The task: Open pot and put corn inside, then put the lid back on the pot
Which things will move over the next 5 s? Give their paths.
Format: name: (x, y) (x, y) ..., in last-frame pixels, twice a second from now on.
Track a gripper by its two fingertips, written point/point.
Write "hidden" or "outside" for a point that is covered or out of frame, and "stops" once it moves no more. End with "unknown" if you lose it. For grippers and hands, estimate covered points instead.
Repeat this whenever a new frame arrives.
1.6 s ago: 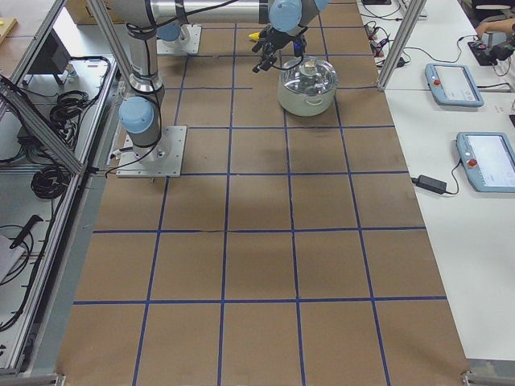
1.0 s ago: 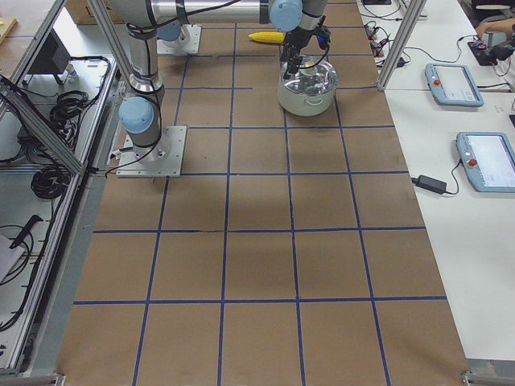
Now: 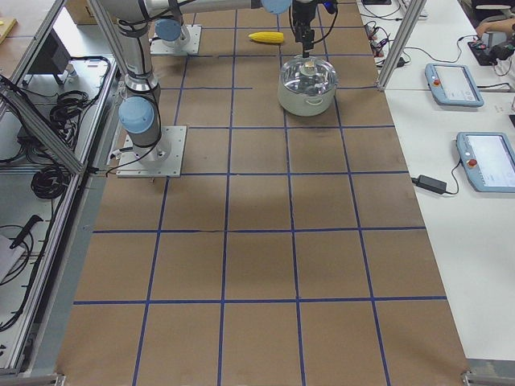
robot's left gripper: outside outside (280, 1)/(280, 10) (277, 8)/(275, 17) (277, 11)/(274, 21) (276, 16)/(274, 24) (274, 21)/(272, 29) (274, 25)/(271, 34) (273, 29)/(271, 37) (273, 30)/(270, 38) (273, 33)/(272, 39)
robot's right gripper: (298, 43)/(305, 57) (289, 46)/(294, 62) (281, 50)/(286, 67) (282, 50)/(286, 66) (290, 52)/(293, 69) (307, 56)/(310, 73) (312, 55)/(316, 70) (313, 57)/(317, 70) (311, 59)/(315, 72) stops

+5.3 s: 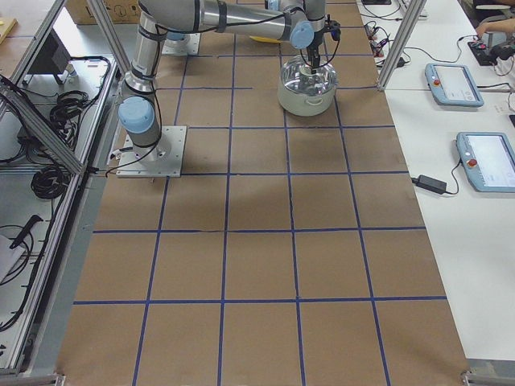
glass pot lid: (308, 75) (309, 73) (310, 72) (317, 71) (325, 70) (327, 82) (329, 94) (330, 97) (330, 97) (330, 95) (328, 91)
yellow corn cob: (266, 37) hidden hidden hidden hidden hidden hidden hidden (300, 55) (302, 68) (305, 80)
robot's left gripper: (274, 33)/(273, 37) (275, 24)/(274, 26) (278, 9)/(278, 11) (281, 2)/(282, 4) (281, 10)/(283, 11) (286, 17)/(288, 17) (293, 27)/(295, 28) (299, 36)/(301, 36) (306, 47)/(308, 48) (305, 57)/(310, 59) (304, 46)/(314, 52)
robot's right gripper: (311, 64)/(314, 73) (311, 65)/(313, 73) (313, 62)/(315, 69) (318, 49)/(321, 56) (327, 55)/(332, 63) (334, 67)/(339, 76) (335, 81)/(338, 91) stops

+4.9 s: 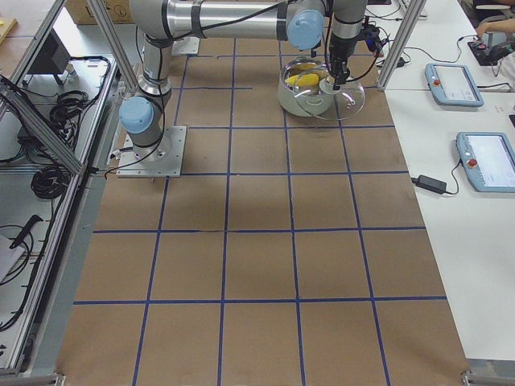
glass pot lid: (329, 94) (324, 84) (318, 73) (313, 65) (310, 67) (307, 69) (307, 70) stops
robot's left gripper: (304, 50)/(314, 55) (304, 31)/(309, 37) (289, 6)/(293, 12) outside outside outside stops
robot's right gripper: (334, 79)/(337, 89) (333, 69)/(336, 79) (327, 54)/(329, 62) (316, 52)/(319, 60) (311, 56)/(314, 64) (311, 58)/(313, 66) (310, 60)/(313, 67) (311, 61)/(313, 69) stops

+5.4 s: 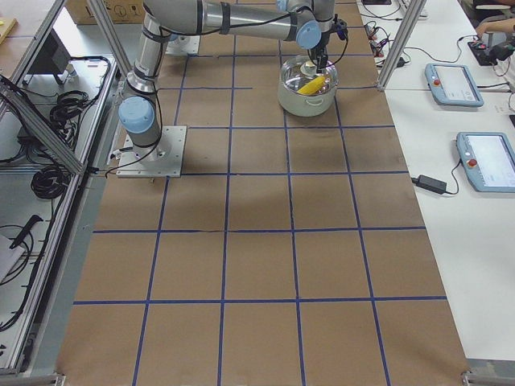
robot's right gripper: (314, 60)/(319, 72) (321, 60)/(326, 74) (328, 55)/(334, 71) (324, 48)/(331, 64) (296, 39)/(302, 56) (279, 42)/(284, 59) (276, 40)/(281, 56) (276, 40)/(280, 57) (273, 46)/(277, 63) (273, 55)/(277, 72) (273, 57)/(277, 73)

